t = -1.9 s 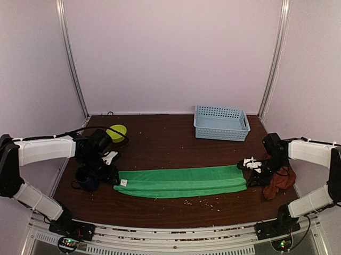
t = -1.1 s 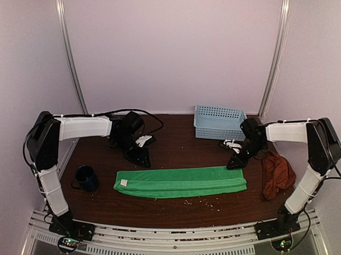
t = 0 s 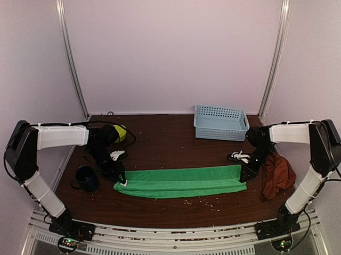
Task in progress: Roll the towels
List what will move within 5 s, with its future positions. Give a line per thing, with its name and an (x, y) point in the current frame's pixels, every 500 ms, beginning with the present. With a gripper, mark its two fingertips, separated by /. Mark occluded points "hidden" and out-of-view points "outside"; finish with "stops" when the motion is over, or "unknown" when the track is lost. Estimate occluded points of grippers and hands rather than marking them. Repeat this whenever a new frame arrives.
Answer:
robot's left gripper: (117, 181)/(125, 182) (123, 180)/(124, 180) (118, 183)/(118, 183) (118, 170)/(127, 171) (122, 180)/(129, 182) (127, 182)/(127, 182) (124, 183)/(124, 184) (124, 167)/(129, 169) (112, 173)/(122, 176) (121, 186)/(124, 186) (123, 182)/(123, 182)
robot's right gripper: (241, 181)/(242, 179) (242, 183)/(242, 182) (248, 184)/(248, 183) (245, 181)/(246, 176) (242, 186)/(243, 182) (242, 186)/(243, 186) (247, 188)/(247, 186) (247, 181)/(247, 176) (244, 169)/(247, 163) (247, 177)/(250, 173) (244, 176)/(244, 176)

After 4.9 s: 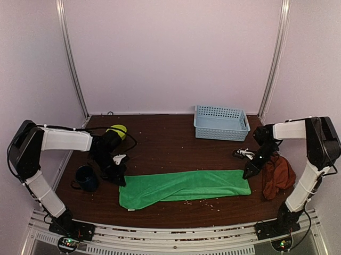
green towel: (180, 187) (182, 179) (183, 176) (182, 176) (182, 175) (184, 176) (185, 177) (184, 176) (184, 170) stops
robot's left gripper: (124, 185)/(124, 185) (124, 161)/(124, 161) (117, 157)/(126, 158) (169, 162)/(175, 164) (184, 178)/(189, 180) (183, 192)/(185, 193) (171, 173)/(175, 177) (135, 164)/(143, 166) (135, 158)/(143, 160) (123, 156)/(134, 159) (117, 170)/(127, 172)
robot's right gripper: (244, 178)/(245, 177) (245, 167)/(245, 167) (245, 163)/(248, 161) (245, 175)/(247, 173) (243, 182)/(244, 180) (249, 189)/(249, 185) (243, 174)/(244, 169) (237, 169)/(240, 166) (235, 160)/(239, 156) (242, 164)/(249, 159) (240, 171)/(246, 167)

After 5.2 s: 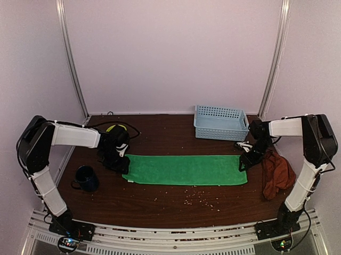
green towel: (184, 169) (184, 169) (190, 167) (190, 166) (195, 164) (197, 163) (186, 165) (182, 166) (178, 167) stops
robot's left gripper: (117, 170)/(127, 173) (121, 170)/(129, 172) (123, 170)/(132, 171) (117, 170)/(126, 172) (128, 172)/(136, 173) (150, 171)/(157, 172) (135, 172)/(143, 173) (131, 175)/(139, 176) (130, 175)/(139, 176) (127, 169)/(136, 170) (144, 147)/(152, 147)
robot's right gripper: (240, 170)/(246, 167) (243, 165)/(243, 165) (247, 152)/(248, 152) (245, 145)/(245, 145) (238, 134)/(238, 134) (225, 132)/(225, 132) (188, 142)/(188, 142) (162, 158)/(162, 158) (153, 162)/(153, 162) (152, 151)/(156, 150) (171, 161)/(173, 159)

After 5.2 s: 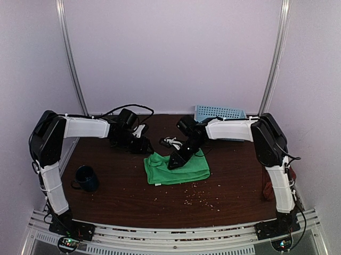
green towel: (177, 167) (177, 168) (177, 169) (176, 171) (176, 170) (176, 170) (177, 171) (178, 172) (179, 172) (183, 174) (186, 175)
robot's left gripper: (146, 153)/(154, 152) (152, 154)/(152, 154) (147, 156)/(147, 156) (140, 159)/(143, 159) (143, 154)/(148, 154) (151, 173)/(154, 173) (151, 170)/(155, 170) (150, 171)/(154, 172) (153, 168)/(157, 169) (154, 166)/(158, 167) (161, 169)/(165, 170)
robot's right gripper: (169, 169)/(172, 166) (163, 171)/(163, 171) (159, 174)/(159, 173) (163, 185)/(164, 180) (179, 155)/(181, 151) (192, 160)/(197, 156) (203, 154)/(208, 148) (206, 180)/(208, 171) (209, 174)/(209, 174) (218, 188)/(218, 185) (208, 168)/(209, 163)

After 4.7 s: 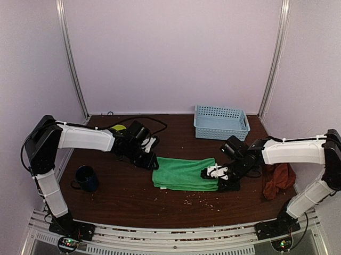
green towel: (185, 175) (186, 175) (184, 173) (179, 177) (179, 177) (180, 177) (181, 173) stops
robot's left gripper: (154, 167)/(158, 168) (163, 173)/(167, 174) (155, 169)/(158, 170) (148, 143)/(152, 144) (141, 171)/(142, 171) (155, 164)/(155, 164) (147, 145)/(156, 145) (167, 150)/(175, 160) (184, 178)/(189, 188) (179, 177)/(185, 188) (188, 187)/(192, 196)
robot's right gripper: (218, 191)/(218, 186) (206, 169)/(209, 164) (207, 177)/(211, 170) (195, 177)/(197, 170) (182, 157)/(185, 152) (174, 163)/(178, 159) (178, 155)/(184, 151) (207, 136)/(212, 131) (217, 137)/(223, 132) (216, 140)/(221, 135) (219, 146)/(223, 141)

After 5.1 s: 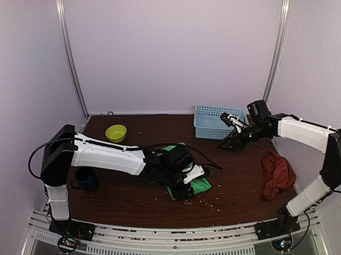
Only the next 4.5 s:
robot's left gripper: (188, 187)/(192, 196) (185, 192)/(187, 195) (184, 186)/(184, 187) (184, 192)/(184, 192) (183, 191)/(184, 190) (170, 181)/(174, 182) (153, 176)/(160, 186) (177, 180)/(180, 192) (179, 183)/(179, 195) (179, 185)/(179, 186)
robot's right gripper: (219, 147)/(224, 141) (221, 149)/(225, 143) (222, 170)/(222, 160) (200, 189)/(199, 176) (191, 192)/(190, 182) (187, 190)/(187, 189) (187, 188)/(187, 188) (183, 184)/(183, 184) (182, 185)/(183, 184) (182, 180)/(184, 178)

